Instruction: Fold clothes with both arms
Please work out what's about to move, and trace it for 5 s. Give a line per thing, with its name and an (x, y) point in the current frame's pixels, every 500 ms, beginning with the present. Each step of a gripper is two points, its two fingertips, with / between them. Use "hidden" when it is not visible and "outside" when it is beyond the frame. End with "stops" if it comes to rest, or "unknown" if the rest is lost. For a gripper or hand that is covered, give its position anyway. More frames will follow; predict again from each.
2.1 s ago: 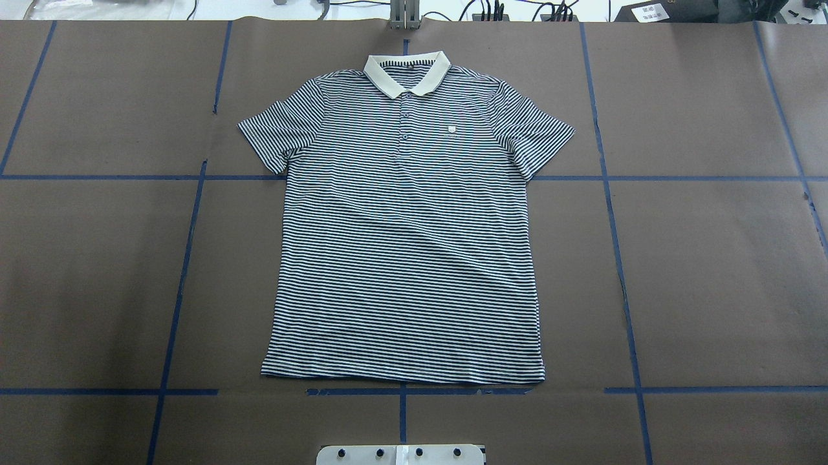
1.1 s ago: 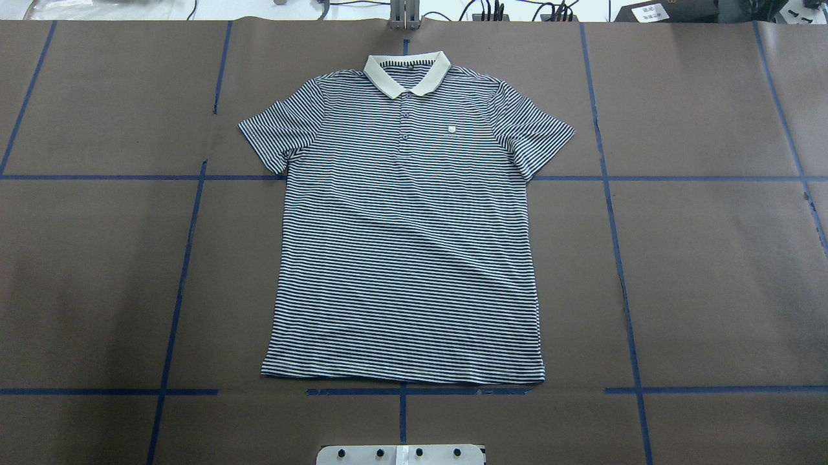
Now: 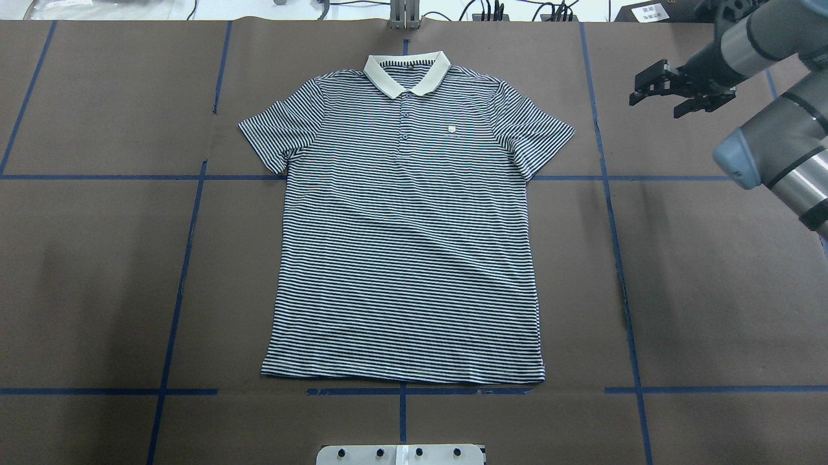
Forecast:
robot's left gripper: outside outside outside outside outside outside outside/(8, 93) (96, 96)/(135, 97) (175, 95)/(215, 95) (221, 100)/(251, 99) (230, 113)/(255, 112)
robot's right gripper: (627, 104)/(667, 115) (561, 116)/(596, 133) (552, 118)/(581, 131) (556, 123)/(580, 134) (561, 129)/(569, 132) (544, 126)/(544, 127) (497, 100)/(497, 100) (460, 102)/(460, 102) (444, 100)/(458, 106) (458, 78)/(499, 98) (518, 78)/(560, 98)

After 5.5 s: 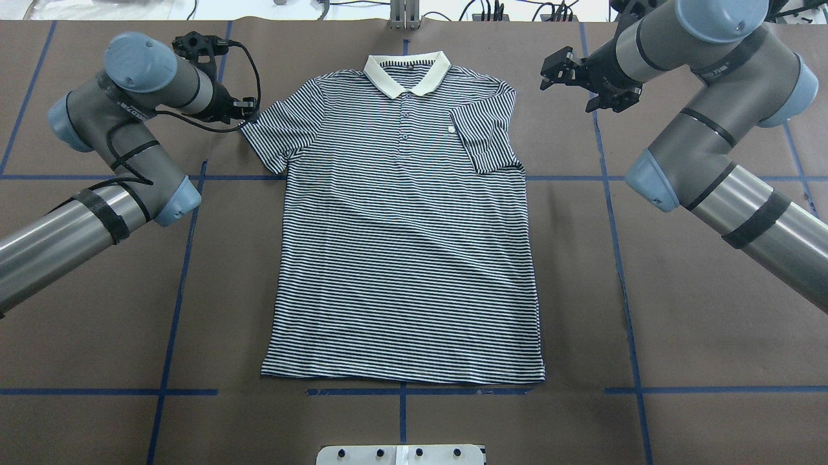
robot's left gripper: (231, 121)/(256, 120) (234, 125)/(257, 125) (243, 124)/(254, 124) (264, 112)/(265, 112) (310, 111)/(310, 111) (339, 119)/(339, 119) (344, 121)/(345, 121) (326, 126)/(357, 124) (285, 164)/(316, 162) (278, 173)/(310, 170) (273, 177)/(305, 173)
robot's right gripper: (542, 87)/(584, 107) (550, 91)/(591, 111) (553, 92)/(594, 113) (555, 94)/(596, 114) (555, 94)/(597, 115) (556, 96)/(597, 116) (553, 101)/(595, 121) (522, 165)/(564, 184) (498, 254)/(539, 275) (496, 322)/(532, 344) (510, 346)/(542, 368)

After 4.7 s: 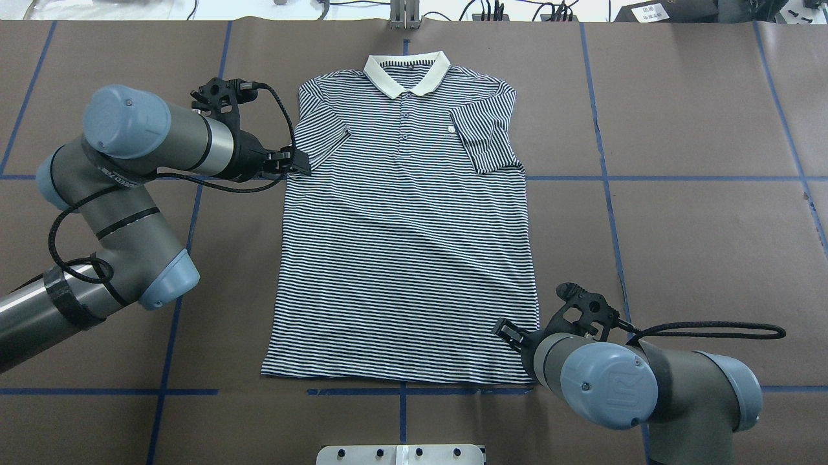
robot's left gripper: (277, 174)/(309, 171) (271, 177)/(304, 173) (269, 178)/(302, 174) (273, 179)/(306, 174) (273, 244)/(307, 236) (265, 323)/(300, 313) (261, 362)/(296, 352) (260, 370)/(294, 361) (260, 370)/(283, 363) (274, 367)/(274, 366) (274, 391)/(275, 391)
robot's right gripper: (502, 332)/(537, 354) (512, 353)/(543, 374) (518, 363)/(544, 380) (532, 372)/(532, 373) (529, 368)/(529, 368) (528, 360)/(528, 361) stops

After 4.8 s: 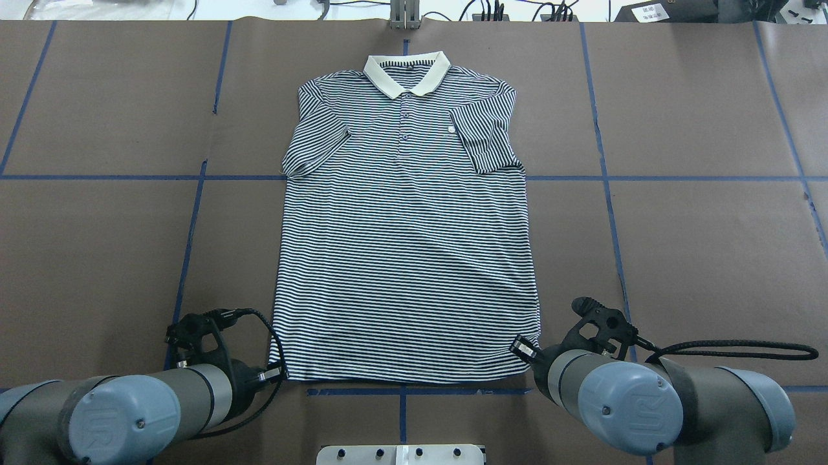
striped polo shirt: (405, 229) (404, 264) (403, 269) (401, 245) (399, 208) (397, 190) (394, 185) stops
robot's left gripper: (274, 373)/(275, 373) (279, 429)/(280, 429) (276, 435)/(277, 434) (267, 350)/(267, 350) (268, 242)/(269, 241) (262, 184)/(262, 184) (262, 151)/(262, 151) (262, 136)/(263, 135) (263, 130)/(263, 129) (262, 130)/(264, 130) (264, 128)/(272, 126)
robot's right gripper: (530, 358)/(530, 358) (549, 384)/(550, 385) (561, 398)/(562, 399) (543, 332)/(544, 333) (529, 212)/(530, 212) (521, 135)/(522, 136) (504, 118)/(505, 118) (505, 119)/(506, 120) (502, 120)/(503, 120) (497, 121)/(501, 123) (483, 107)/(506, 119)

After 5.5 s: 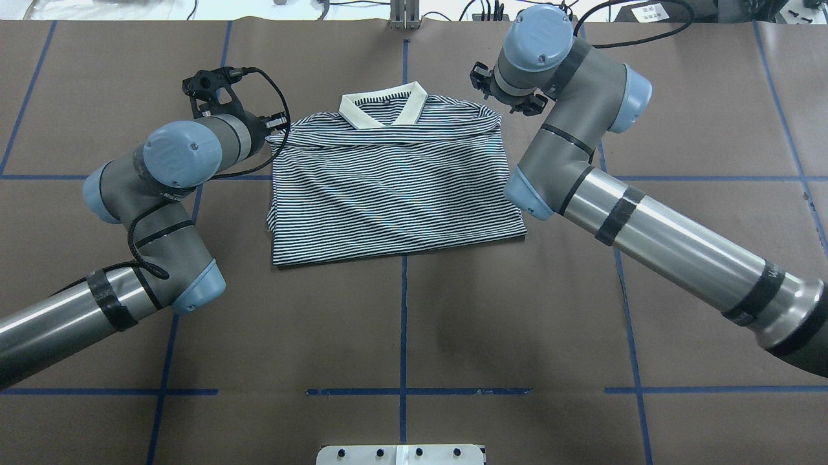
striped polo shirt: (393, 181) (393, 181) (393, 181) (393, 181) (393, 181) (408, 208) (433, 250) (454, 304) (458, 315) stops
robot's left gripper: (267, 126)/(276, 123) (270, 133)/(279, 130) (272, 133)/(281, 130) (272, 133)/(282, 130) (272, 132)/(282, 129) (274, 131)/(284, 127) (284, 129)/(294, 126) (303, 148)/(312, 143) (292, 216)/(307, 208) (288, 274)/(311, 263) (295, 299)/(320, 288)
robot's right gripper: (488, 97)/(512, 110) (504, 161)/(531, 175) (506, 200)/(537, 217) (507, 217)/(532, 231) (516, 231)/(516, 231) (522, 253)/(522, 253) (531, 340)/(532, 340) (537, 452)/(544, 455) (525, 379)/(565, 402) (545, 223)/(595, 250) (554, 204)/(604, 228)

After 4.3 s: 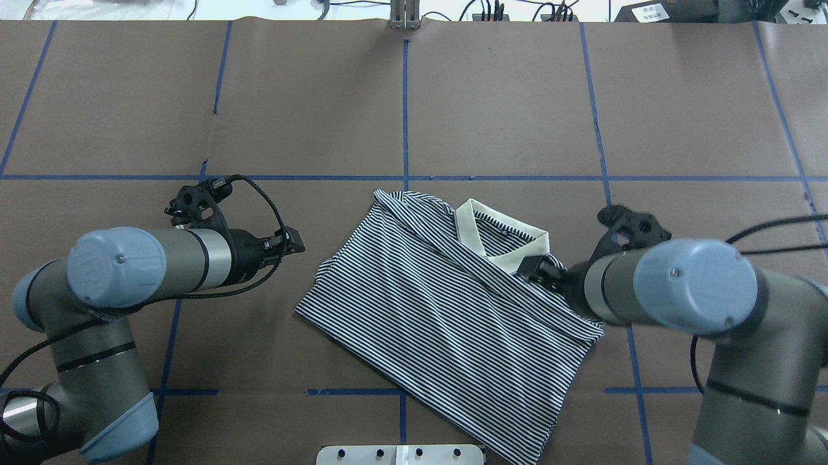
striped polo shirt: (458, 315) (458, 315) (458, 315) (458, 315) (458, 315) (458, 315) (443, 307) (414, 290) (395, 270) (378, 250) (362, 231)
robot's left gripper: (282, 254)/(303, 244) (297, 291)/(321, 281) (292, 303)/(316, 293) (288, 307)/(312, 297) (290, 308)/(311, 300) (299, 305)/(304, 303) (292, 289)/(292, 289) (267, 213)/(267, 213) (274, 127)/(274, 127) (274, 104)/(276, 103) (256, 123)/(268, 120)
robot's right gripper: (528, 281)/(577, 309) (553, 206)/(603, 231) (554, 204)/(604, 228) (555, 204)/(605, 228) (556, 204)/(606, 229) (560, 206)/(610, 230) (561, 206)/(610, 230) (560, 206)/(610, 230) (558, 207)/(607, 232) (552, 207)/(601, 232) (485, 232)/(535, 252)

